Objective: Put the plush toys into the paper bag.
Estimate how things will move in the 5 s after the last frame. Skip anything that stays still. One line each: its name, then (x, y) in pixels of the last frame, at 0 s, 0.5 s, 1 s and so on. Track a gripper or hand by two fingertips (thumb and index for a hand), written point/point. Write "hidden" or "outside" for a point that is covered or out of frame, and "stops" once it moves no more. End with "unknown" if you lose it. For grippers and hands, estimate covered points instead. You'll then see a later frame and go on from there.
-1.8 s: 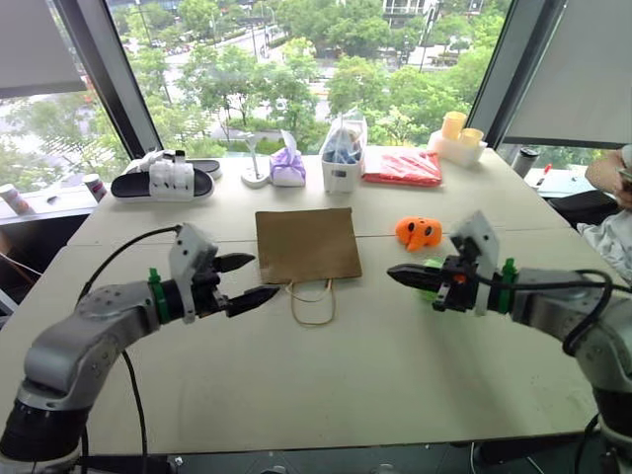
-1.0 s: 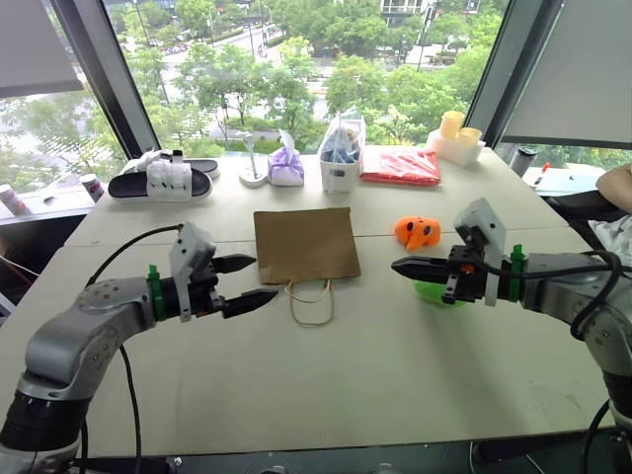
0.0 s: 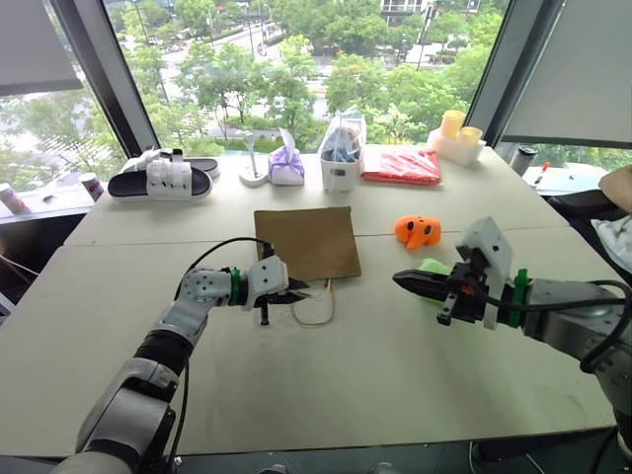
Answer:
brown paper bag: (308, 246) (318, 255) (316, 264) (305, 253) (300, 257) (308, 265) (310, 265) (311, 266) (311, 266) (306, 262) (298, 257)
green plush toy: (440, 282) (433, 280) (433, 280) (433, 280) (433, 280) (433, 280) (436, 275) (429, 261) (370, 266) (318, 266) (296, 260)
left gripper: (310, 286)/(311, 296) (347, 245)/(347, 248) (347, 224)/(347, 226) (319, 158)/(319, 162) (317, 166)/(318, 170) (338, 210)/(339, 213) (343, 205)/(344, 209) (339, 203)/(339, 207) (336, 202)/(337, 206) (328, 186)/(329, 190) (316, 174)/(317, 178)
right gripper: (393, 276)/(393, 278) (361, 284)/(359, 287) (324, 276)/(322, 279) (312, 282)/(310, 285) (319, 284)/(317, 287) (387, 259)/(363, 275) (434, 259)/(411, 286) (426, 254)/(417, 270) (368, 260)/(362, 274) (319, 260)/(313, 274) (379, 214)/(357, 233)

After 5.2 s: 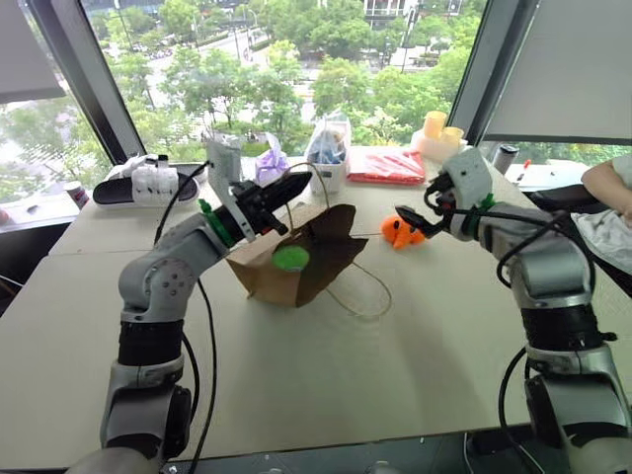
green plush toy: (291, 259) (295, 267) (293, 267) (293, 267) (294, 269) (293, 268) (293, 268) stops
right gripper: (429, 185)/(396, 207) (400, 209)/(387, 231) (401, 215)/(394, 232) (406, 214)/(395, 231) (406, 216)/(382, 243) (397, 218)/(381, 240) (397, 218)/(389, 230) (407, 219)/(393, 239) (412, 219)/(395, 244) (411, 218)/(390, 243) (409, 218)/(386, 242)

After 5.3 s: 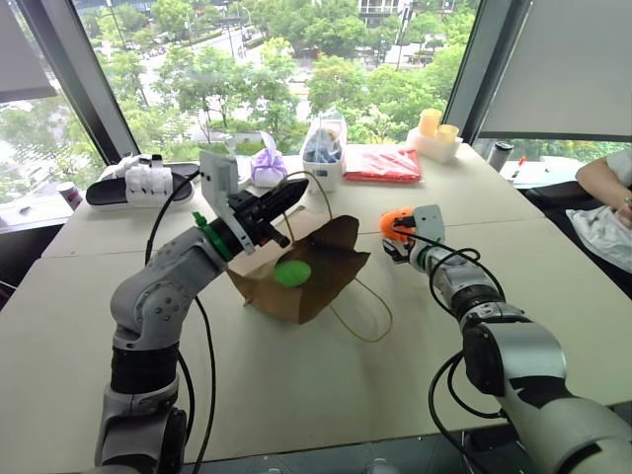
brown paper bag: (297, 266) (297, 265) (296, 263) (303, 265) (309, 271) (309, 272) (307, 270) (307, 269) (307, 269) (300, 265) (295, 256)
green plush toy: (291, 274) (291, 273) (291, 272) (298, 274) (306, 278) (306, 278) (303, 278) (302, 277) (303, 276) (298, 275) (291, 273)
orange plush toy: (400, 223) (400, 223) (399, 224) (398, 254) (407, 283) (408, 285) (406, 277) (416, 255) (375, 262) (329, 265) (317, 254)
left gripper: (308, 179)/(309, 183) (309, 176)/(310, 180) (309, 174)/(310, 178) (313, 192)/(314, 196) (324, 198)/(324, 201) (324, 197)/(325, 200) (318, 199)/(319, 202) (315, 199)/(316, 202) (316, 193)/(317, 197) (303, 175)/(304, 179) (281, 160)/(282, 164)
right gripper: (408, 217)/(383, 241) (408, 221)/(392, 241) (406, 223)/(399, 237) (413, 244)/(408, 252) (440, 252)/(414, 262) (433, 256)/(406, 265) (412, 262)/(402, 266) (417, 239)/(410, 242) (376, 245)/(369, 248) (328, 245)/(323, 255) (359, 216)/(336, 235)
human hand on the left: (628, 202)/(625, 214) (629, 202)/(627, 214) (629, 202)/(626, 214) outside outside outside (597, 204)/(573, 219) (585, 212)/(562, 221) (578, 215)/(557, 222) stops

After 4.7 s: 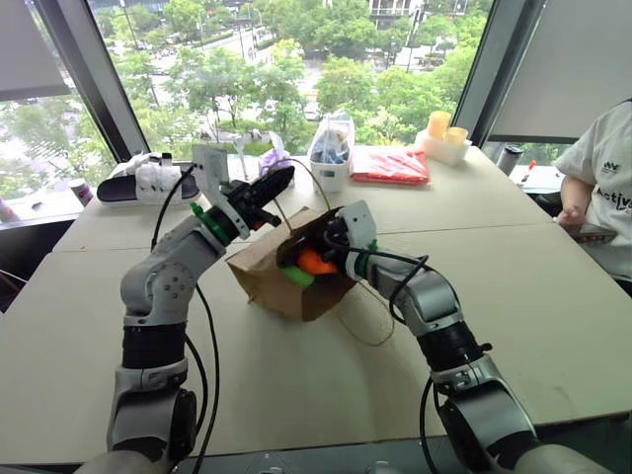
brown paper bag: (295, 262) (295, 252) (291, 248) (290, 250) (293, 252) (312, 236) (328, 247) (334, 252) (336, 254) stops
green plush toy: (294, 275) (288, 273) (284, 270) (283, 271) (285, 272) hidden hidden (330, 259) (335, 260) stops
orange plush toy: (319, 260) (315, 250) (304, 240) (303, 240) (305, 241) (326, 228) (327, 238) (338, 238) stops
left gripper: (293, 166)/(294, 170) (273, 156)/(274, 160) (265, 153)/(266, 156) (270, 153)/(271, 156) (274, 154)/(275, 157) (274, 149)/(275, 152) (278, 180)/(278, 184) (281, 183)/(294, 186) (278, 177)/(307, 181) (289, 203)/(320, 217) (303, 237)/(335, 261)
right gripper: (316, 237)/(312, 252) (387, 201)/(353, 223) (406, 270)/(377, 298) (400, 270)/(368, 283) (374, 288)/(368, 292) (381, 197)/(380, 199) (382, 182)/(381, 185) (386, 191)/(382, 194) (390, 185)/(383, 189) (387, 204)/(381, 207) (373, 233)/(369, 236)
human hand on the left: (579, 216)/(559, 222) (583, 218)/(563, 223) (587, 227)/(572, 233) (585, 228)/(571, 234) (583, 227)/(569, 233) (581, 226)/(570, 234) outside outside outside outside outside

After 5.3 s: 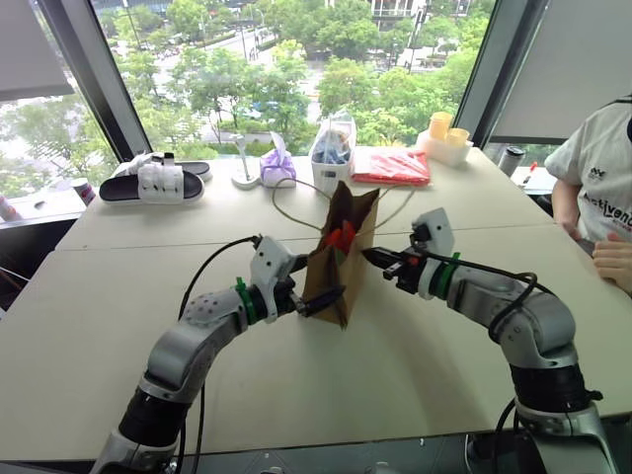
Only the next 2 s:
brown paper bag: (341, 255) (344, 255) (350, 256) (348, 253) (350, 279)
left gripper: (312, 258)/(345, 287) (317, 260)/(337, 277) (325, 265)/(329, 267) (312, 252)/(313, 255) (307, 274)/(308, 276)
right gripper: (364, 250)/(361, 253) (355, 257)/(353, 260) (351, 261)/(349, 264) (421, 262)/(419, 265) (453, 267)/(452, 270)

